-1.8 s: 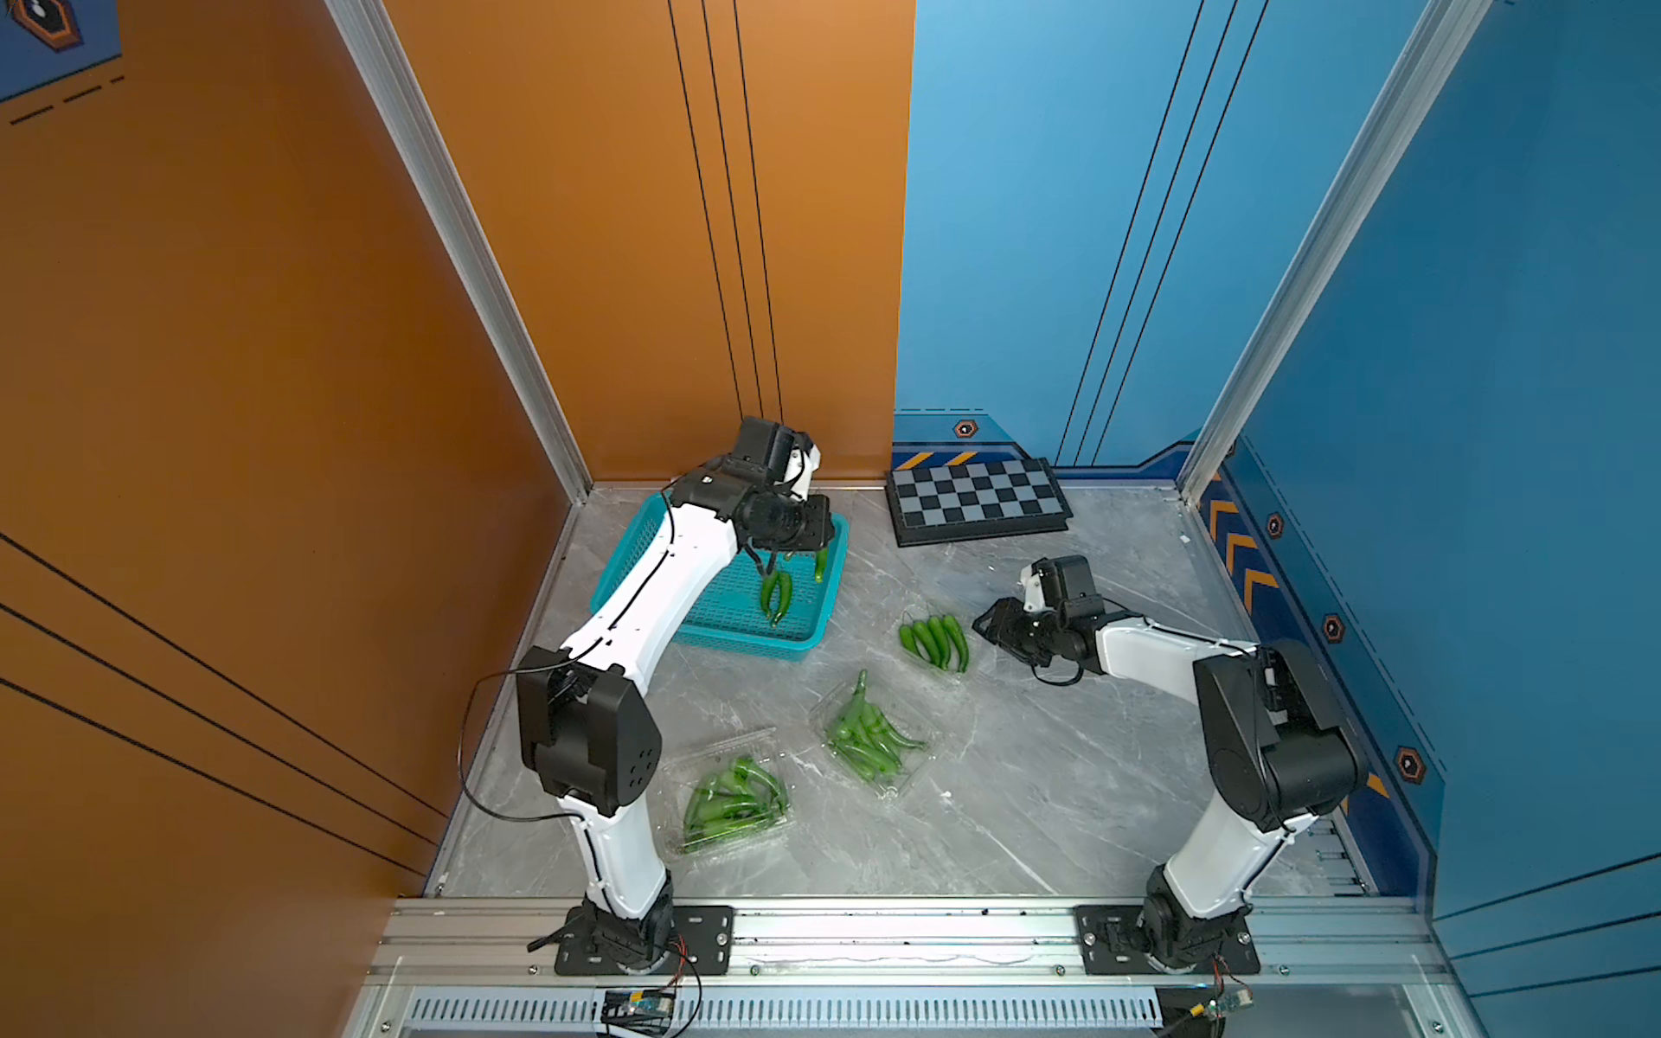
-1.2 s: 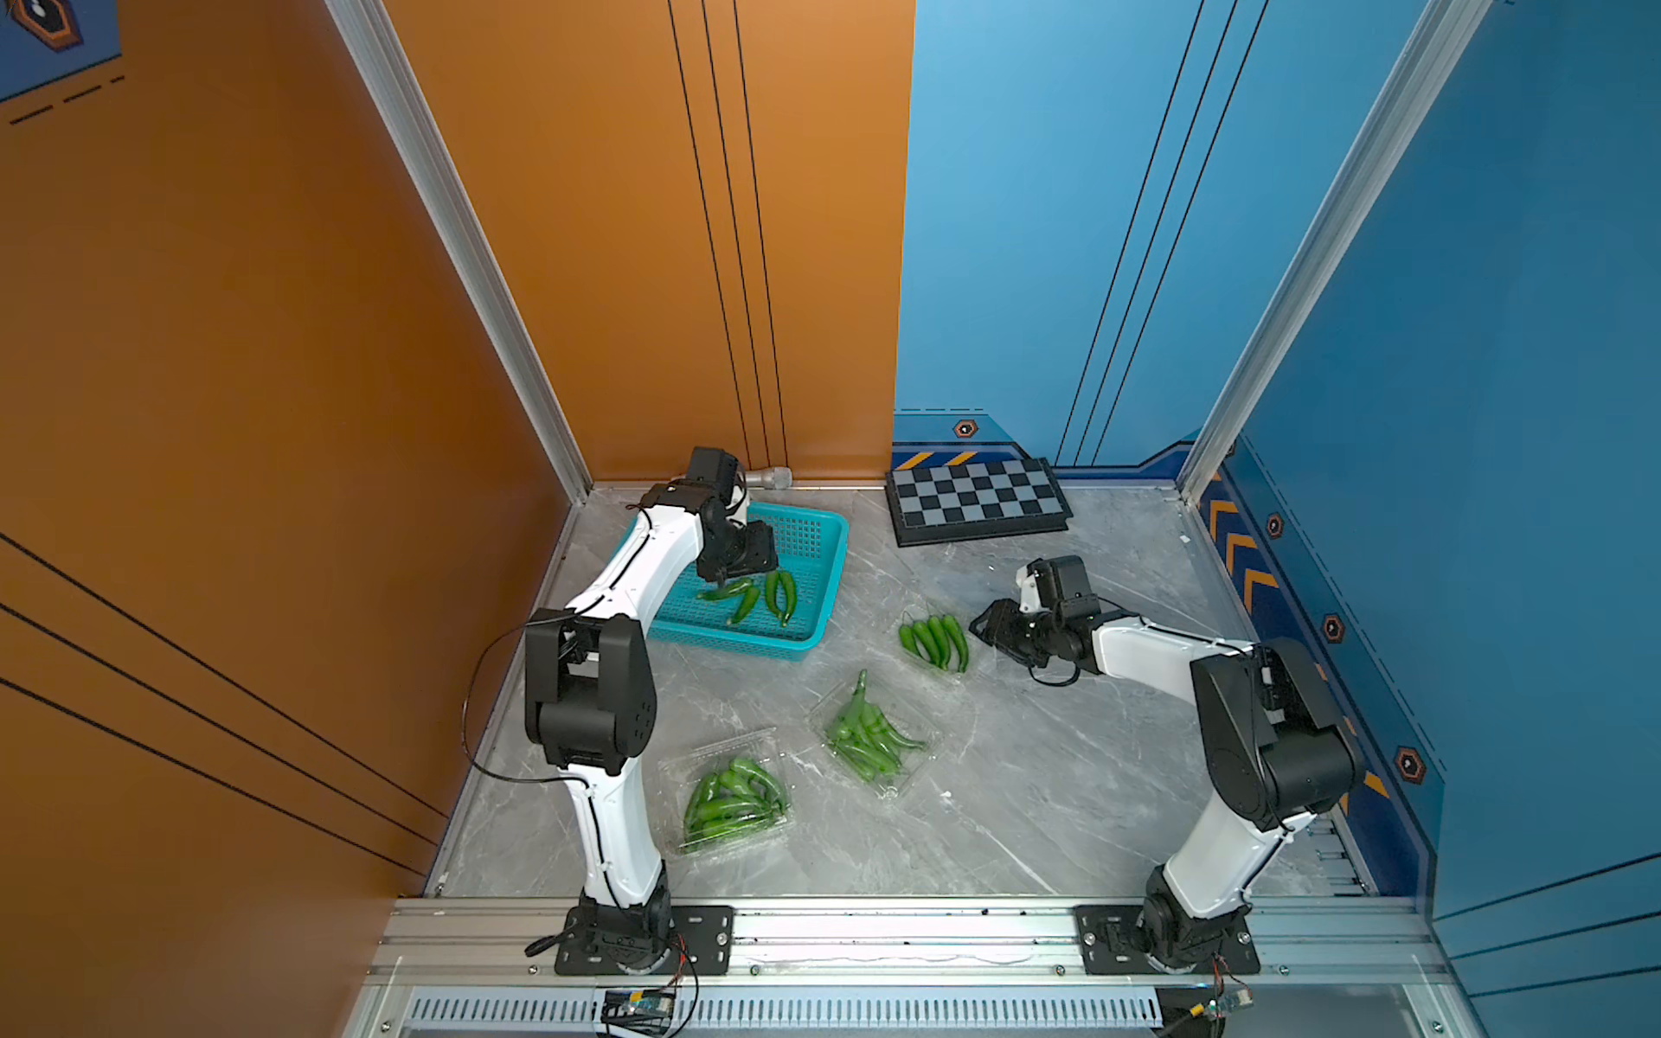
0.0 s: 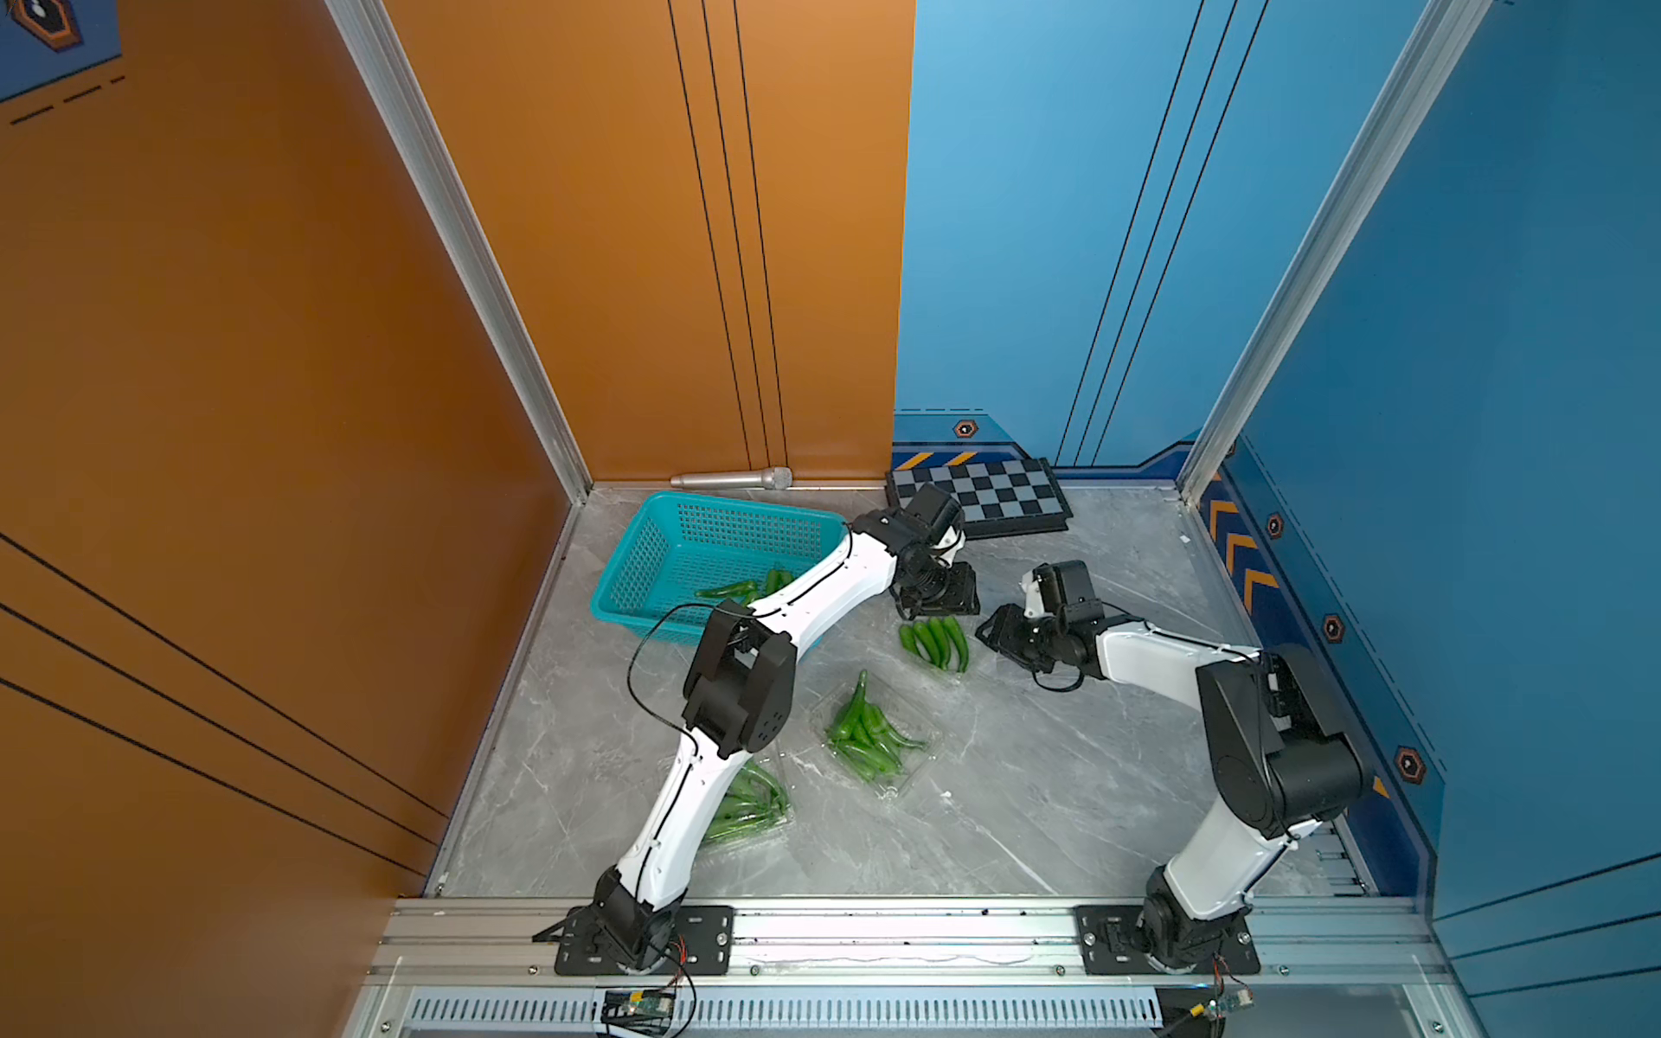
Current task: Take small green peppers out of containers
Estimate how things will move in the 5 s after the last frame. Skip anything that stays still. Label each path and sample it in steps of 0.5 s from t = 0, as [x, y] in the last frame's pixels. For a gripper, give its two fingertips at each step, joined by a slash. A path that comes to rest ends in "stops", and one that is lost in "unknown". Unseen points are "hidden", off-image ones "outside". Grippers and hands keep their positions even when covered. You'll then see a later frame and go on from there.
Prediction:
small green pepper: [955, 641] [955, 641] [954, 640] [951, 639] [947, 636] [942, 618] [907, 588] [847, 585] [771, 599] [755, 602] [755, 602]
robot's left gripper: [950, 610]/[977, 609] [950, 630]/[977, 629] [950, 633]/[979, 632] [959, 632]/[971, 631] [957, 631]/[964, 631] [951, 605]/[959, 605] [929, 581]/[936, 581] [790, 542]/[797, 540] [745, 567]/[779, 560] [898, 563]/[931, 567] [925, 619]/[952, 622]

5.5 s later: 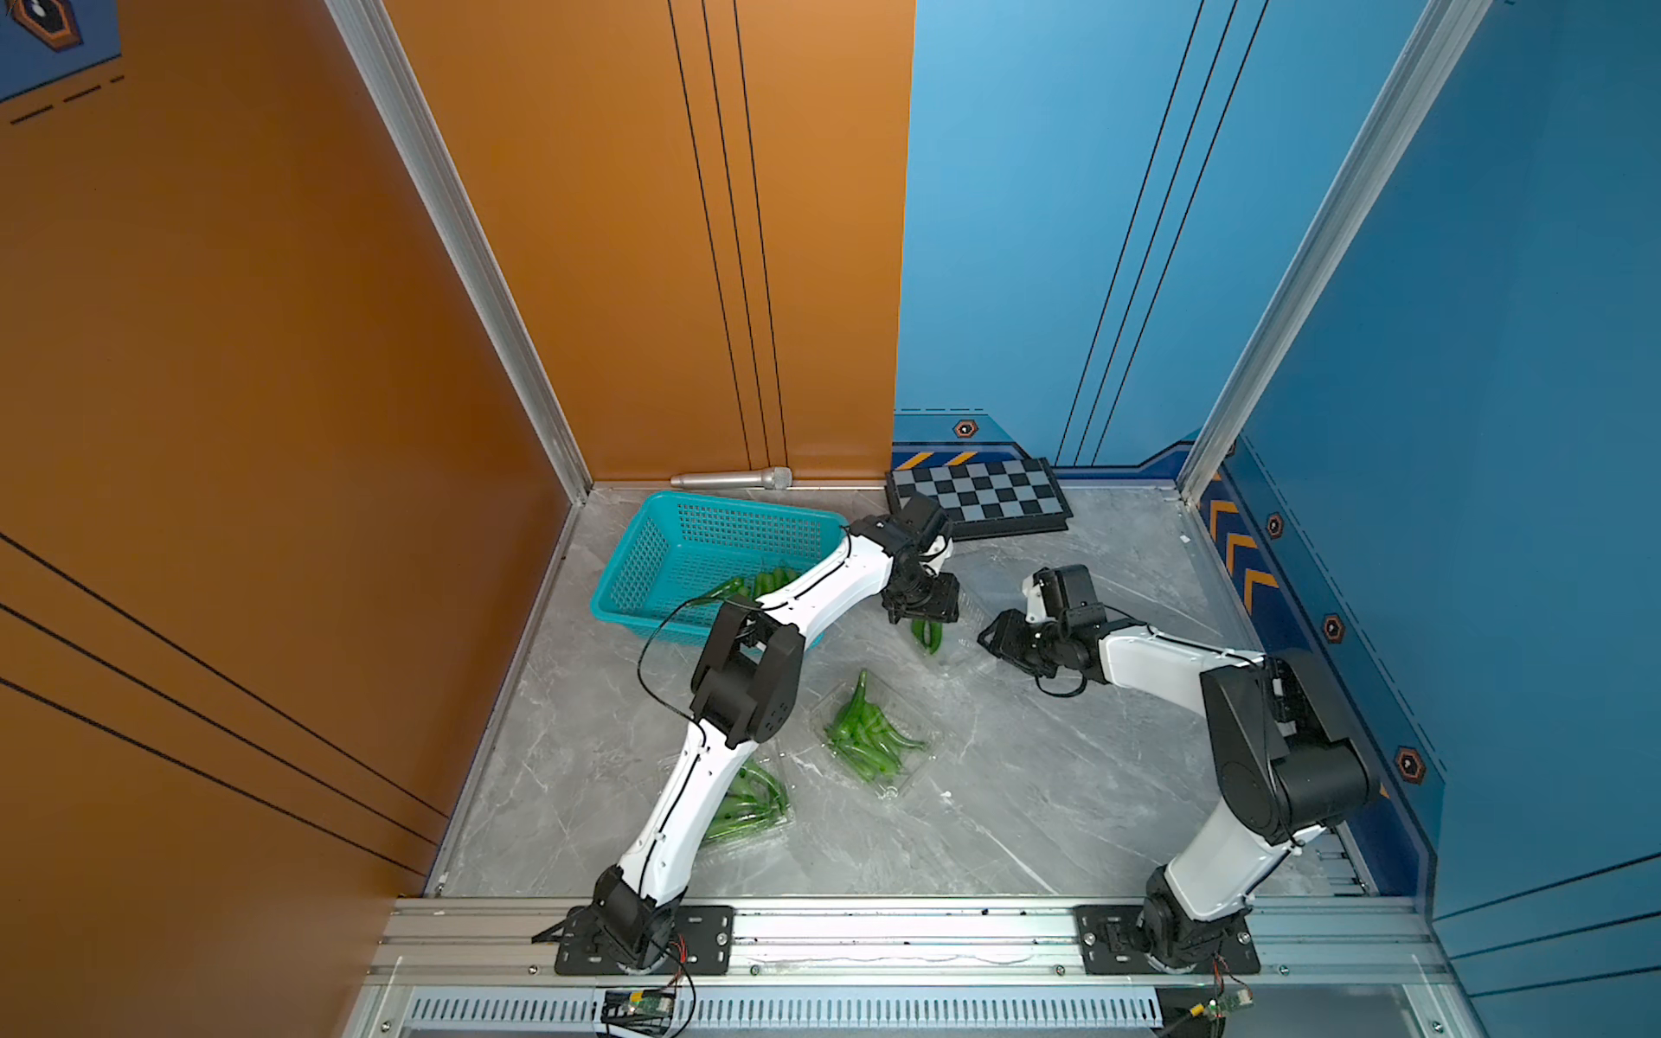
small green pepper: [927, 625] [927, 625] [925, 627] [922, 628] [910, 608] [841, 573] [771, 597] stops
robot's left gripper: [931, 615]/[958, 619] [929, 622]/[957, 625] [933, 628]/[948, 630] [934, 629]/[944, 630] [930, 590]/[939, 592] [846, 554]/[856, 555] [754, 563]/[782, 559] [743, 560]/[780, 555] [774, 619]/[807, 610] [783, 699]/[816, 692] [799, 699]/[829, 692]
robot's right gripper: [980, 639]/[1001, 650] [981, 639]/[1002, 650] [983, 639]/[1003, 650] [983, 640]/[1003, 651] [982, 639]/[1003, 651] [979, 639]/[1003, 653] [978, 639]/[1004, 654] [982, 632]/[1010, 646] [960, 658]/[992, 664] [910, 744]/[944, 741] [923, 780]/[960, 781]

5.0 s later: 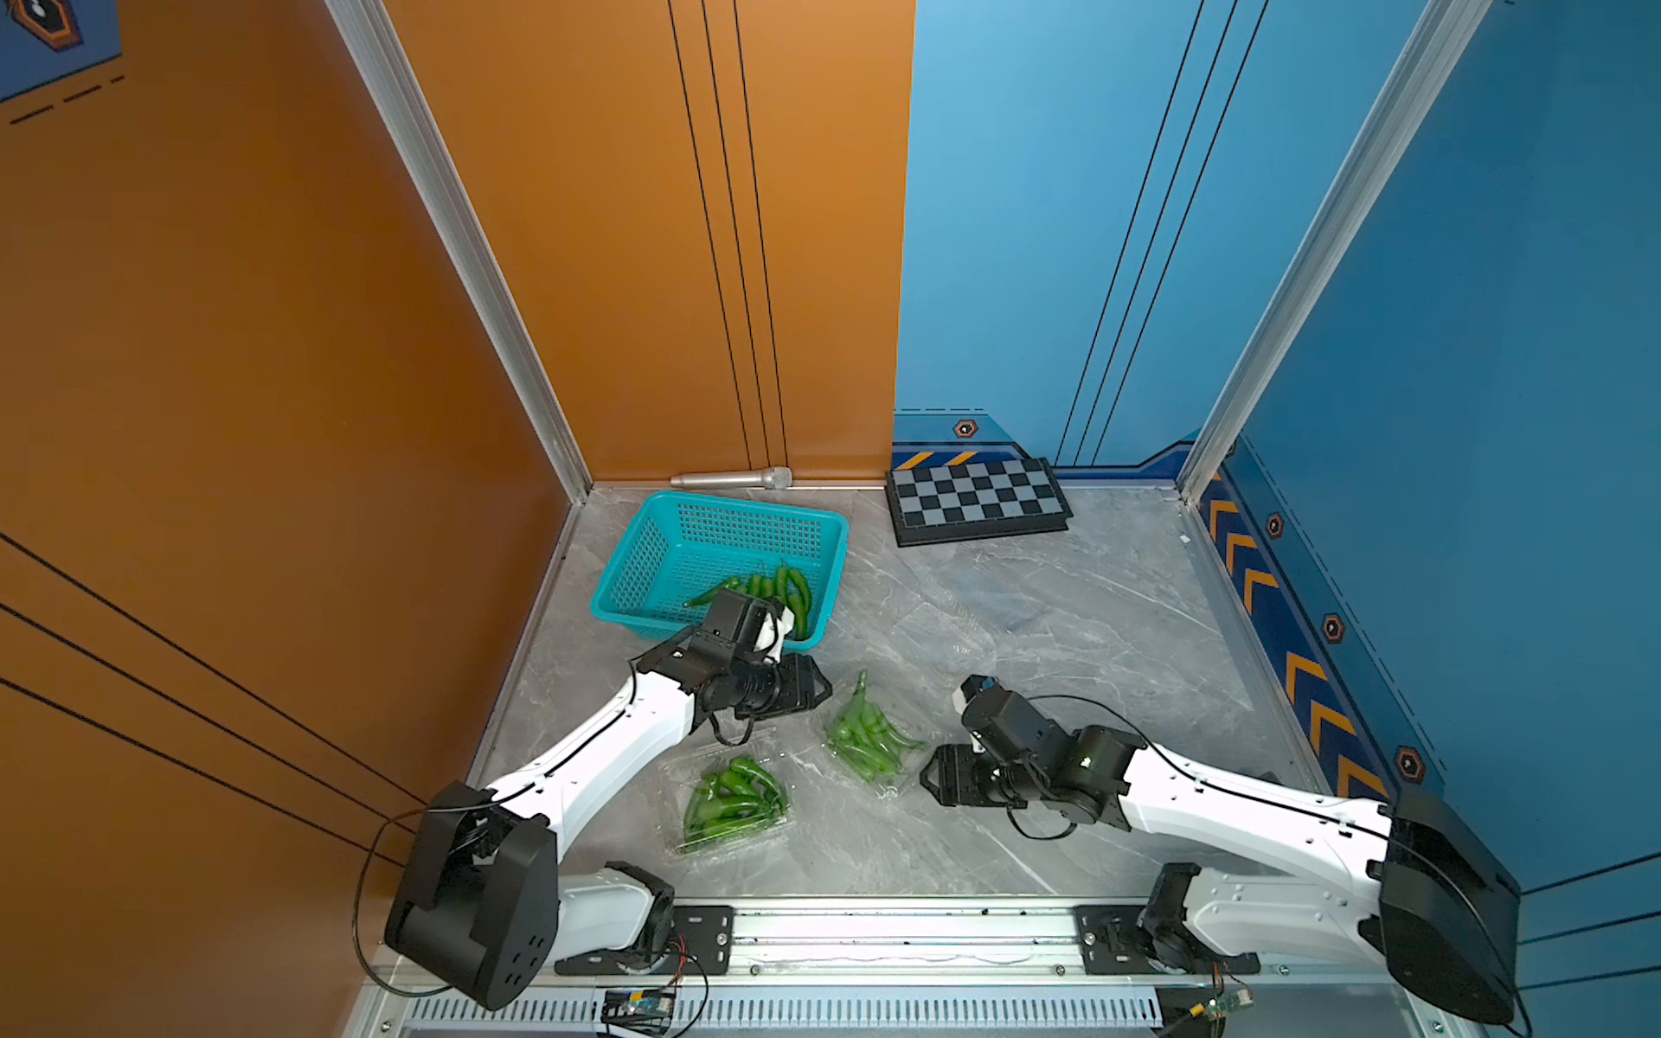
clear plastic pepper container: [875, 734] [895, 719] [917, 701] [935, 688] [936, 688] [939, 688] [939, 688] [942, 686] [940, 674] stops
small green pepper: [854, 708] [875, 695] [899, 679] [917, 666] [918, 665] [920, 664] [923, 663] [928, 660] [929, 650] stops
robot's left gripper: [800, 698]/[830, 691] [812, 699]/[842, 693] [857, 679]/[886, 673] [892, 633]/[920, 627] [835, 632]/[862, 628] [833, 671]/[857, 669] [844, 684]/[869, 679] [850, 679]/[874, 673] [858, 671]/[881, 664] [871, 676]/[892, 668] [869, 662]/[890, 653]
robot's right gripper: [922, 779]/[959, 780] [907, 755]/[939, 762] [947, 711]/[976, 726] [971, 682]/[999, 700] [979, 683]/[1012, 704] [995, 678]/[1030, 702] [995, 680]/[1030, 704] [986, 681]/[1020, 705] [972, 666]/[1006, 689] [969, 663]/[1004, 684] [980, 659]/[1015, 678]

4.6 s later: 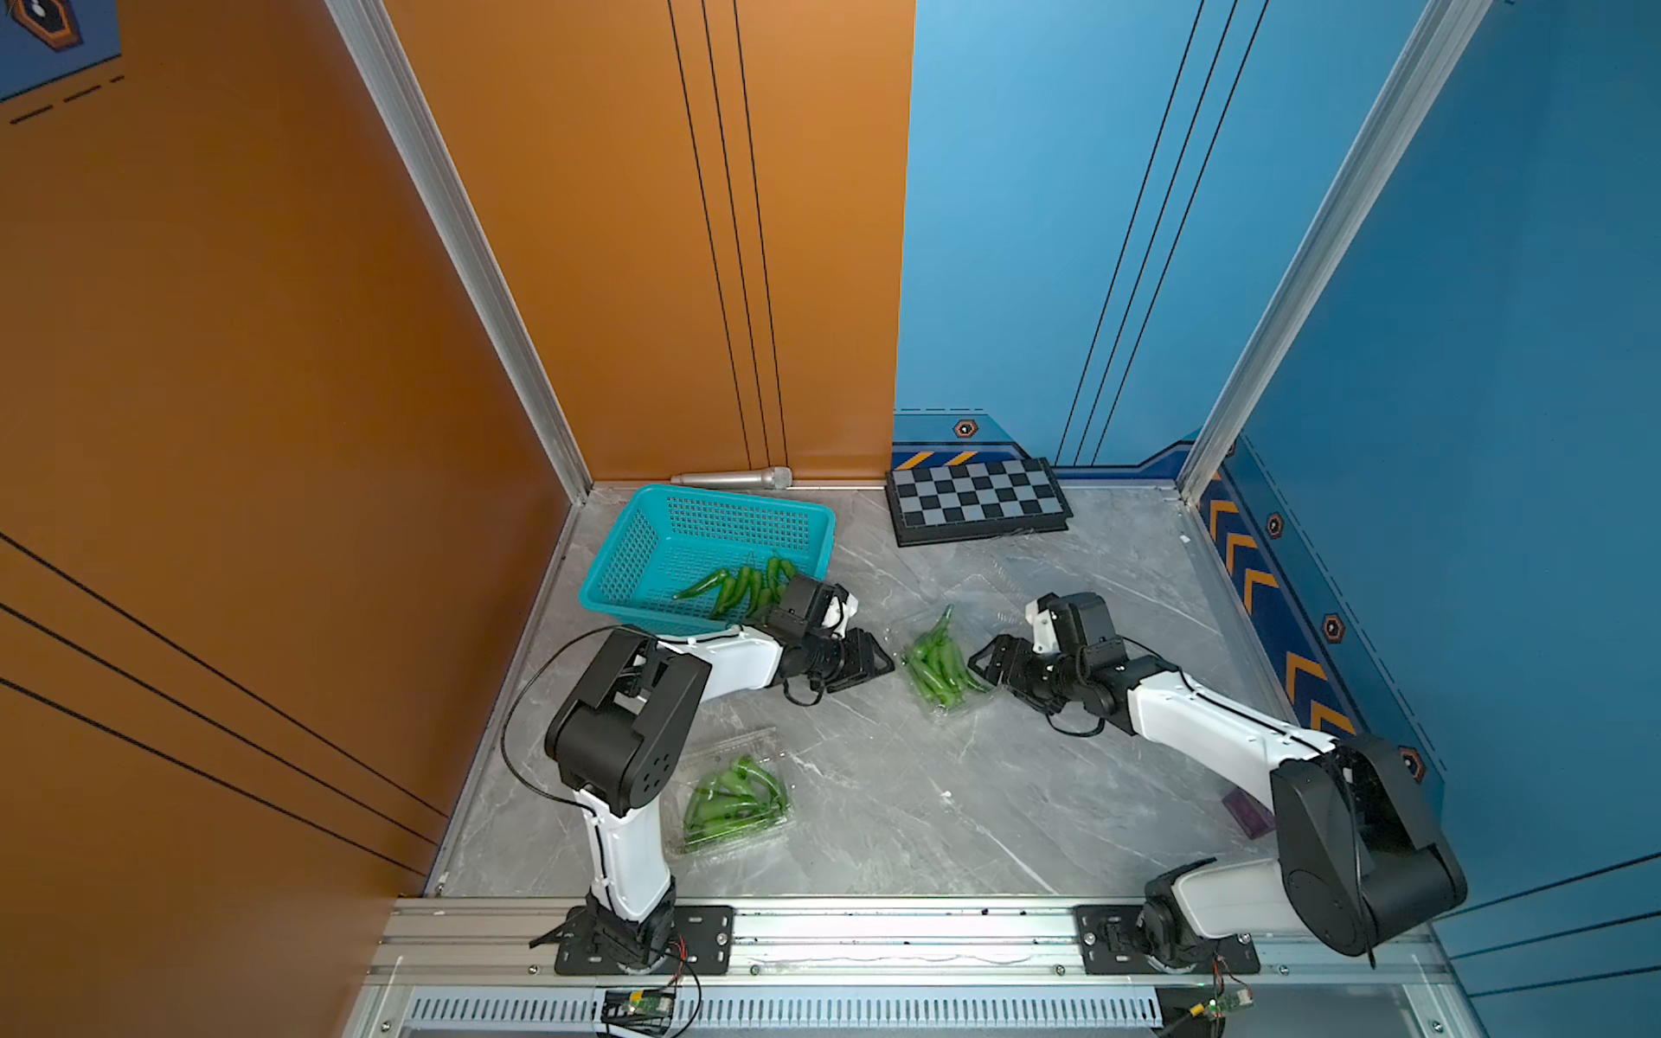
robot's left gripper: [872, 676]/[893, 667] [869, 662]/[891, 652] [877, 642]/[898, 632] [884, 643]/[904, 634] [895, 634]/[915, 625] [911, 641]/[926, 634] [909, 635]/[914, 633] [909, 641]/[911, 640] stops
robot's right gripper: [970, 663]/[1004, 684] [980, 658]/[1016, 677] [973, 646]/[1009, 664] [967, 645]/[1001, 662] [958, 645]/[991, 661] [948, 641]/[980, 656] [962, 638]/[998, 651] [949, 678]/[996, 673] [913, 692]/[961, 675] stops

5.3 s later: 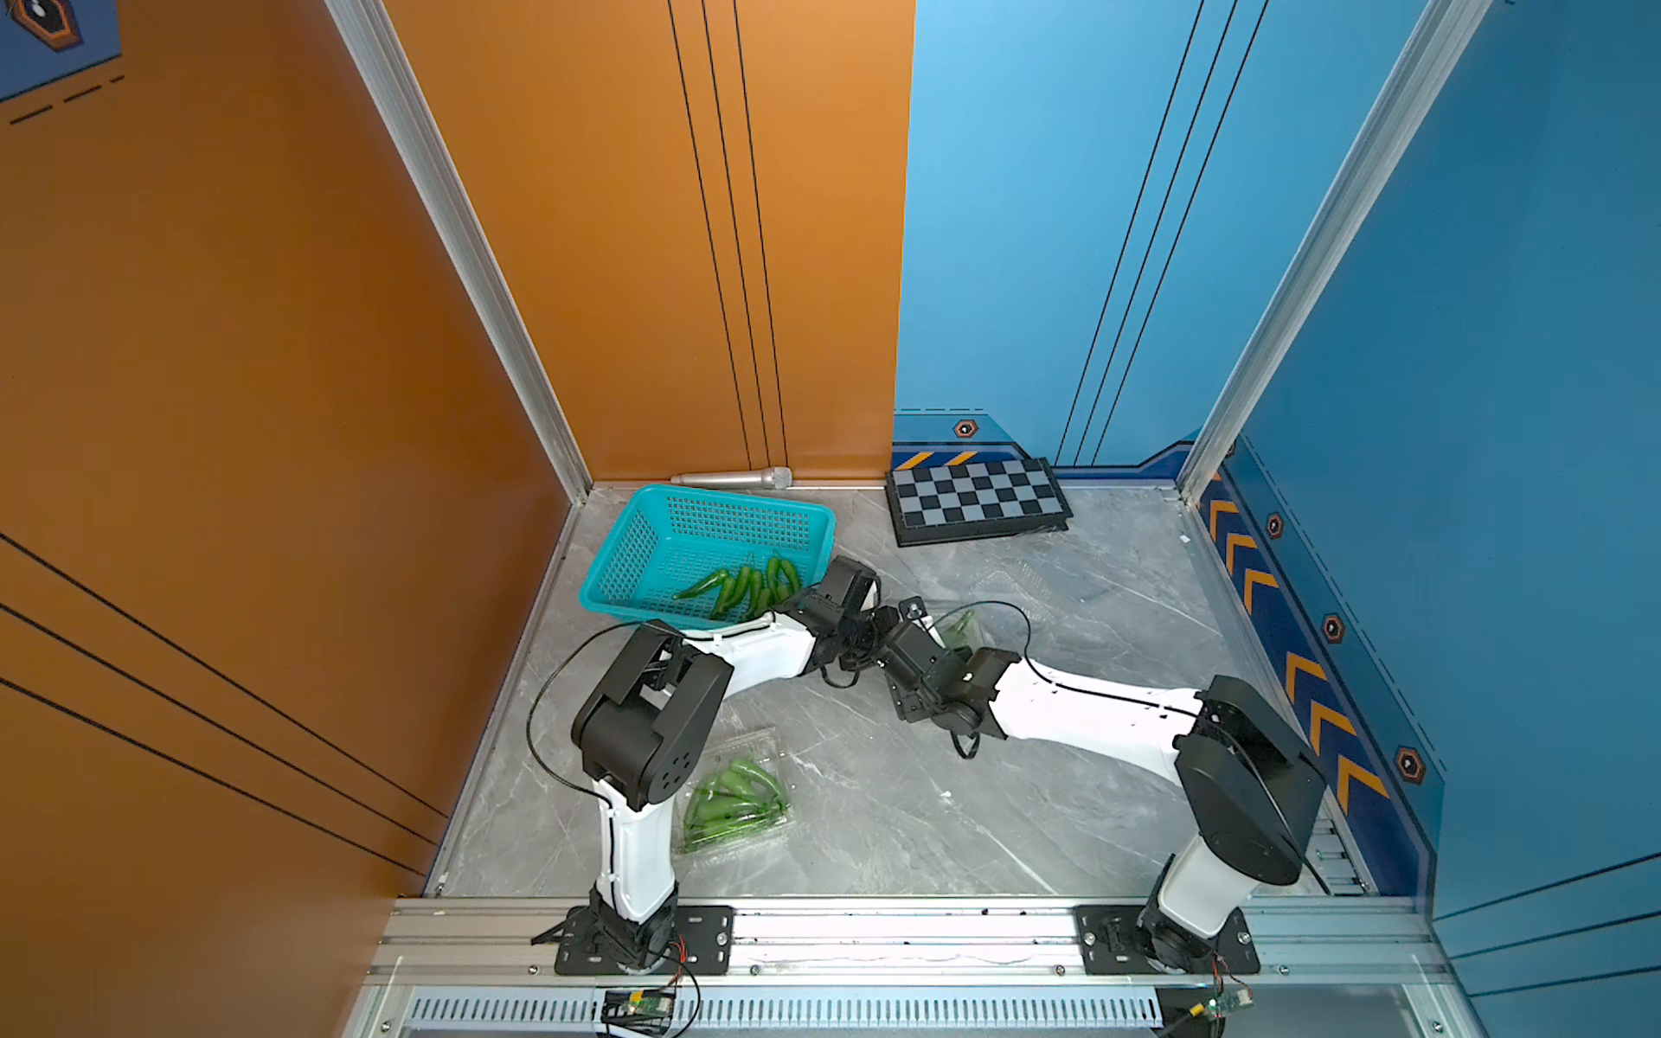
robot's left gripper: [906, 645]/[907, 645] [906, 647]/[906, 647] [904, 646]/[904, 646] [904, 645]/[905, 645] [903, 650]/[903, 650] [899, 664]/[899, 664] [899, 663]/[900, 662] [897, 659]/[911, 655] [888, 635]/[909, 630] [812, 622]/[839, 614] [806, 626]/[833, 618]
robot's right gripper: [905, 682]/[952, 667] [929, 677]/[933, 676] [952, 669]/[954, 668] [982, 655]/[1007, 653] [1008, 621]/[1045, 621] [1027, 608]/[1067, 609] [1018, 606]/[1073, 608] [1005, 601]/[1058, 603] [941, 652]/[973, 647] [915, 661]/[944, 659] [924, 647]/[953, 656]

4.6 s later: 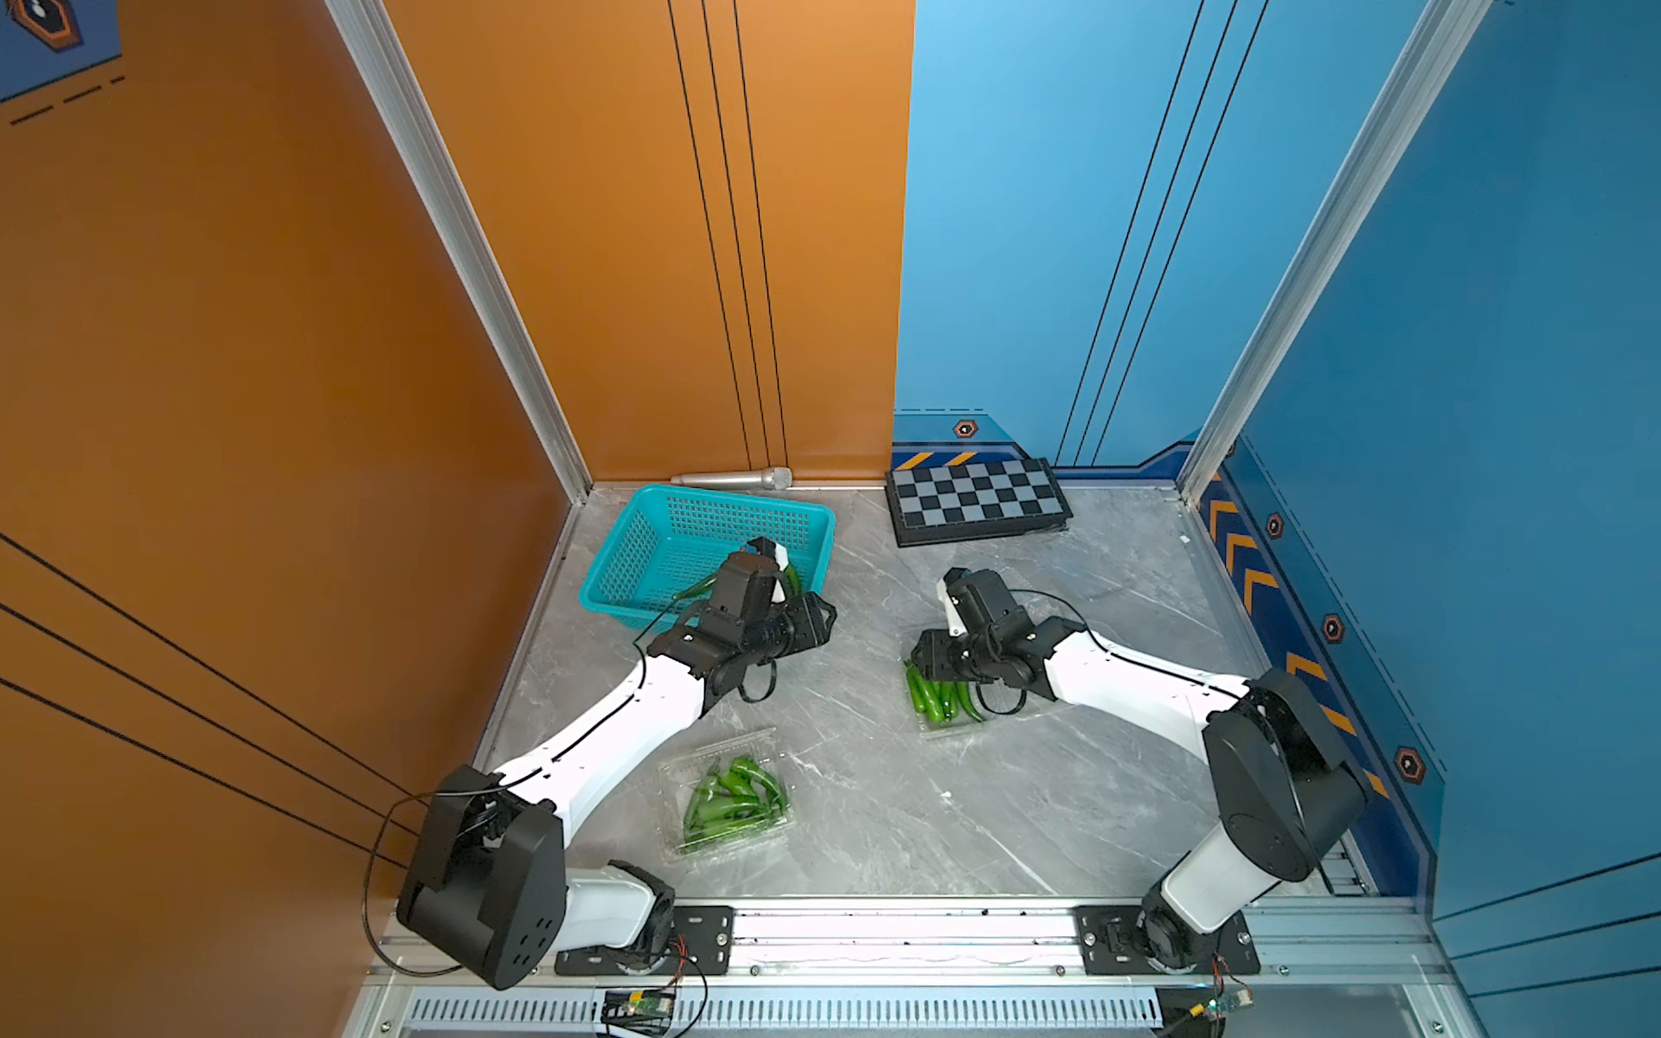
small green pepper: hidden [945, 657] [945, 660] [943, 659] [942, 651] [942, 636] [942, 621] [915, 592] [803, 553] [779, 580] hidden
robot's left gripper: [808, 621]/[835, 613] [806, 626]/[833, 618] [806, 626]/[833, 617] [806, 626]/[833, 618] [803, 625]/[829, 616] [803, 626]/[829, 617] [801, 625]/[826, 615] [759, 607]/[785, 595] [721, 618]/[747, 604] [712, 628]/[738, 613] [777, 639]/[806, 629]
robot's right gripper: [913, 657]/[942, 658] [929, 643]/[957, 654] [927, 647]/[950, 661] [926, 641]/[936, 648] [934, 638]/[941, 643] [940, 622]/[945, 627] [943, 607]/[948, 614] [919, 565]/[924, 571] [797, 524]/[802, 528] [757, 543]/[777, 553] [905, 602]/[925, 606]

